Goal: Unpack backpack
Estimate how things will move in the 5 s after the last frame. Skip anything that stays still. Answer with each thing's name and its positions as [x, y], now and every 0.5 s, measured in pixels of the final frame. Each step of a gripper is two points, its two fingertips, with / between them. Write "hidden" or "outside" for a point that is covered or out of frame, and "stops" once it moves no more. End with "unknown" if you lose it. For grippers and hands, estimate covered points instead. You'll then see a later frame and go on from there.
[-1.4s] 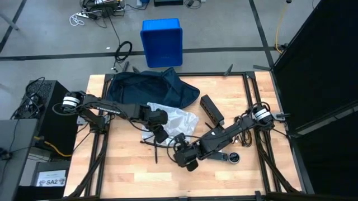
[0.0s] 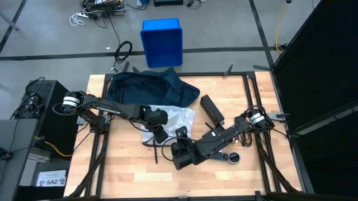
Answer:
black pen: [156, 151] [156, 151] [156, 151] [156, 151] [156, 151] [156, 151] [159, 153] [163, 154] stops
robot's right gripper: [177, 137]/[177, 137] [182, 138]/[182, 138] [189, 138]/[188, 135] [191, 145]/[191, 142] [187, 145]/[185, 134] [184, 138]/[184, 134] [180, 134]/[180, 134] [180, 130]/[180, 130] [184, 130]/[184, 129] [186, 142]/[185, 133] [184, 151]/[182, 145]

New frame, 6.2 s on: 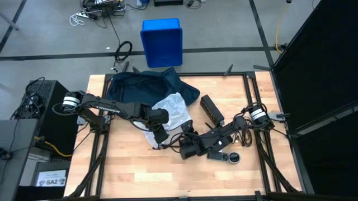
white mesh zipper pouch: [165, 120] [168, 120] [171, 121] [172, 122] [172, 122] [173, 123] [173, 123] [176, 126] [178, 130] [175, 130] [173, 130]
black pen: [170, 147] [170, 153] [175, 153] [178, 152] [177, 154] [176, 156] [174, 159] [175, 163] [175, 167] stops
robot's left gripper: [163, 132]/[163, 132] [162, 133]/[162, 133] [165, 130]/[165, 130] [165, 130]/[165, 130] [164, 130]/[164, 130] [164, 130]/[164, 130] [162, 130]/[162, 130] [168, 128]/[168, 128] [168, 125]/[168, 125] [168, 123]/[168, 123] [157, 121]/[157, 121]
robot's right gripper: [185, 129]/[185, 129] [180, 133]/[180, 133] [180, 134]/[180, 134] [192, 145]/[190, 142] [196, 131]/[190, 128] [189, 122]/[189, 122] [184, 133]/[184, 133] [183, 135]/[183, 135] [181, 138]/[181, 138] [184, 147]/[184, 147] [184, 148]/[184, 148]

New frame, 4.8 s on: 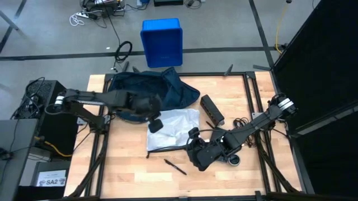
white mesh zipper pouch: [173, 130] [173, 130] [173, 130] [173, 130] [173, 130] [174, 130] [177, 130] [180, 130] stops
robot's left gripper: [160, 114]/[160, 114] [151, 140]/[151, 140] [148, 147]/[148, 147] [144, 156]/[144, 156] [148, 151]/[147, 158] [150, 146]/[147, 152] [155, 143]/[154, 149] [156, 144]/[156, 145] [157, 147]/[156, 149] [163, 143]/[162, 148] [169, 144]/[169, 144]

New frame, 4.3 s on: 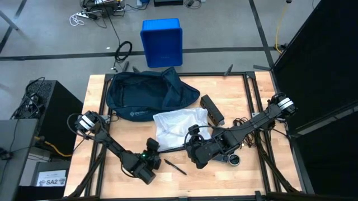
white mesh zipper pouch: [182, 130] [181, 129] [181, 129] [181, 129] [180, 128] [176, 130] [170, 130] [165, 126] [162, 123] [162, 122] [158, 123]
robot's left gripper: [160, 145]/[159, 150] [167, 143]/[167, 144] [172, 143]/[172, 143] [170, 139]/[170, 139] [170, 139]/[170, 139] [166, 138]/[166, 138] [154, 128]/[154, 128] [146, 122]/[146, 122] [145, 122]/[145, 122] [146, 121]/[146, 121] [143, 116]/[143, 116]
robot's right gripper: [183, 146]/[183, 145] [183, 146]/[183, 145] [187, 152]/[187, 152] [200, 153]/[198, 149] [204, 140]/[201, 133] [197, 131]/[197, 131] [189, 131]/[189, 131] [188, 117]/[188, 117] [186, 132]/[186, 132] [181, 134]/[181, 133] [192, 127]/[192, 127]

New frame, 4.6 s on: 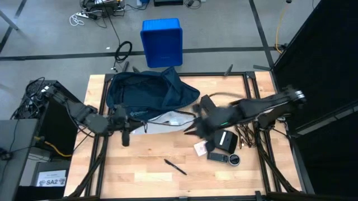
white mesh zipper pouch: [162, 122] [157, 123] [152, 125] [147, 127] [149, 127] [161, 128] [167, 132] stops
robot's left gripper: [146, 122]/[146, 122] [144, 115]/[144, 115] [144, 115]/[144, 115] [143, 115]/[143, 115] [143, 115]/[143, 115] [144, 115]/[144, 115] [149, 128]/[149, 128] stops
robot's right gripper: [184, 132]/[183, 132] [190, 130]/[190, 129] [180, 133]/[178, 126] [170, 133]/[167, 124] [169, 128]/[169, 128] [187, 130]/[187, 130] [187, 131]/[187, 131] [185, 129]/[185, 129] [188, 132]/[187, 129] [194, 135]/[191, 127] [191, 159]/[188, 152]

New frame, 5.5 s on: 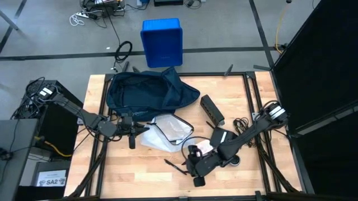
black pen: [175, 167] [175, 167] [175, 167] [175, 169] [177, 173] [175, 155] [171, 132] stops
robot's right gripper: [183, 171]/[182, 166] [185, 173]/[185, 169] [179, 174]/[180, 167] [181, 172]/[181, 168] [182, 174]/[182, 173] [181, 155]/[181, 155] [177, 124]/[177, 123] [189, 129]/[189, 129] [221, 146]/[221, 140] [229, 162]/[232, 153] [232, 163]/[235, 152]

